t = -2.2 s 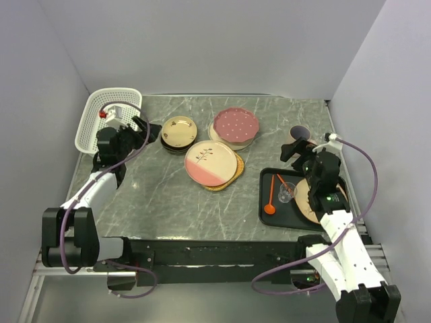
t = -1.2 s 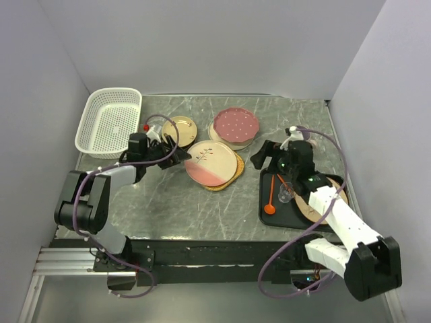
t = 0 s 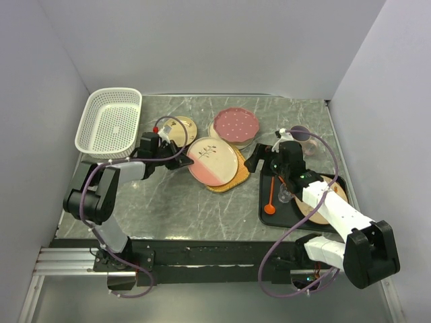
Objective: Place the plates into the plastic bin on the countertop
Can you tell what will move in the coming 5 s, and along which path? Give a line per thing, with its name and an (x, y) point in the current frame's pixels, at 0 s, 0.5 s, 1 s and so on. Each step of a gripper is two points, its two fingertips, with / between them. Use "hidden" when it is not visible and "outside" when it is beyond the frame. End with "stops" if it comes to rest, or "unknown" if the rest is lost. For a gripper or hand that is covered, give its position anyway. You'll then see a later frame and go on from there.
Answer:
cream and pink plate with twig pattern: (212, 161) (206, 163) (197, 160) (185, 153) (173, 139) (158, 125) (143, 121) (133, 120) (125, 118) (116, 120) (107, 123)
robot's left gripper: (192, 162)/(192, 162) (188, 163)/(189, 163) (177, 164)/(177, 163) (165, 156)/(165, 156) (151, 145)/(151, 145) (139, 135)/(139, 135) (124, 133)/(124, 133) (117, 131)/(117, 130) (110, 132)/(110, 131) (103, 134)/(103, 134) (96, 137)/(96, 136)

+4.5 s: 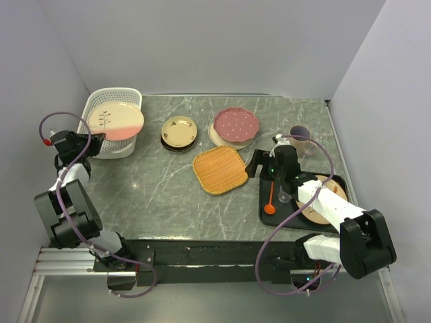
cream and pink plate with twig pattern: (115, 120) (106, 123) (104, 121) (106, 120) (111, 121) (112, 122) (113, 123) (114, 127) stops
robot's left gripper: (103, 134)/(103, 134) (95, 137)/(95, 136) (92, 135)/(92, 134) (94, 127)/(94, 127) (101, 131)/(101, 131) (100, 131)/(101, 129) (97, 131)/(100, 122) (96, 138)/(103, 122) (92, 126)/(103, 107) (101, 117)/(115, 100) (130, 124)/(146, 111)
robot's right gripper: (246, 169)/(265, 172) (246, 169)/(265, 172) (246, 169)/(265, 172) (245, 170)/(264, 172) (245, 170)/(264, 173) (244, 171)/(263, 174) (244, 172)/(263, 174) (243, 172)/(262, 174) (242, 171)/(261, 173) (241, 171)/(260, 172) (237, 170)/(255, 171)

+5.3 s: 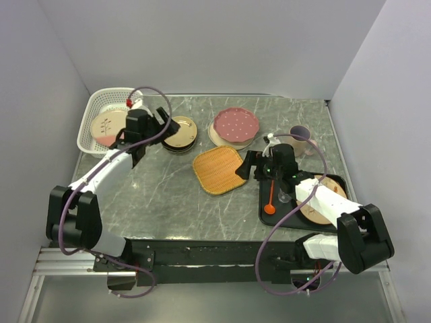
orange woven square plate: (220, 170) (220, 170) (220, 170) (220, 170) (221, 170) (222, 170) (222, 170) (223, 170) (221, 174) (215, 174) (208, 174)
robot's left gripper: (163, 134)/(179, 125) (186, 151)/(201, 145) (187, 162)/(201, 156) (189, 172)/(202, 167) (197, 172)/(207, 166) (198, 173)/(204, 168) (200, 173)/(203, 171) (202, 173)/(203, 173) (200, 174)/(200, 174) (195, 175)/(196, 175) (186, 172)/(187, 172)

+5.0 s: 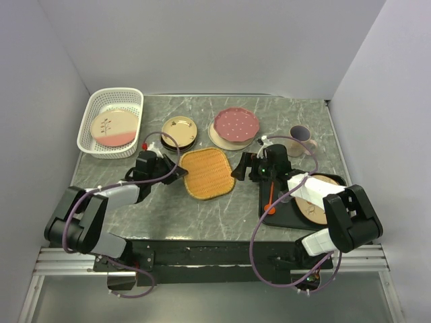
orange woven square plate: (207, 174) (190, 163) (180, 152) (169, 139) (153, 127) (145, 122) (138, 114) (128, 103) (120, 99) (115, 99) (111, 100)
robot's left gripper: (186, 172)/(186, 171) (171, 162)/(171, 162) (164, 149)/(165, 149) (149, 136)/(149, 135) (134, 130)/(134, 129) (123, 125)/(123, 124) (117, 119)/(118, 119) (110, 112)/(110, 111) (103, 106)/(103, 106) (95, 102)/(95, 102) (95, 107)/(95, 106)

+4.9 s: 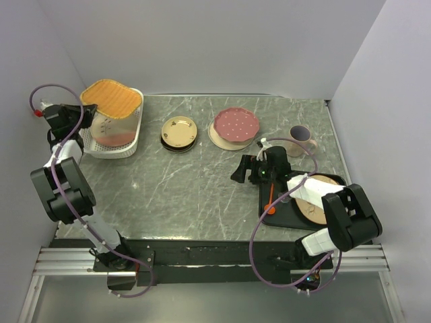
orange woven square plate: (111, 99) (111, 109) (108, 114) (109, 121) (111, 123) (112, 126) stops
robot's left gripper: (95, 106)/(95, 105) (97, 116)/(97, 115) (92, 120)/(92, 119) (94, 126)/(94, 126) (95, 131)/(95, 127) (94, 136)/(95, 123) (82, 141)/(87, 121) (92, 124)/(104, 106) (107, 112)/(121, 95) (137, 118)/(152, 105) (163, 131)/(180, 122)
robot's right gripper: (231, 177)/(247, 178) (231, 178)/(247, 179) (231, 178)/(247, 179) (231, 178)/(247, 179) (231, 178)/(247, 179) (231, 178)/(247, 179) (231, 178)/(247, 179) (231, 178)/(247, 179) (231, 177)/(247, 179) (234, 172)/(251, 173) (235, 152)/(252, 159)

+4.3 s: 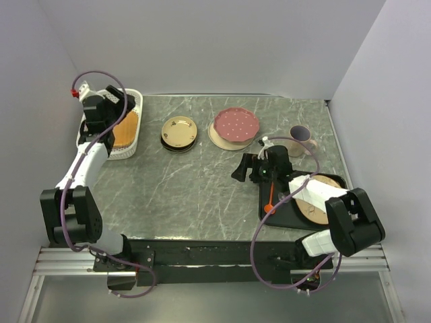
pink polka-dot plate: (236, 124) (236, 124) (236, 124) (236, 124) (236, 124) (236, 124) (235, 126) (233, 127) (232, 129) (230, 134) (227, 135)
robot's left gripper: (118, 112)/(133, 97) (154, 123)/(170, 113) (172, 137)/(189, 130) (179, 148)/(196, 141) (180, 151)/(197, 144) (182, 152)/(199, 145) (182, 154)/(199, 147) (183, 155)/(200, 148) (183, 155)/(200, 147) (185, 153)/(201, 146) (188, 152)/(203, 146)
robot's right gripper: (232, 175)/(248, 176) (235, 161)/(252, 165) (240, 147)/(254, 158) (241, 137)/(252, 150) (242, 132)/(251, 144) (242, 136)/(249, 146) (246, 136)/(249, 140) (246, 137)/(247, 140) (246, 137)/(248, 140) (246, 142)/(247, 144) (245, 142)/(247, 144)

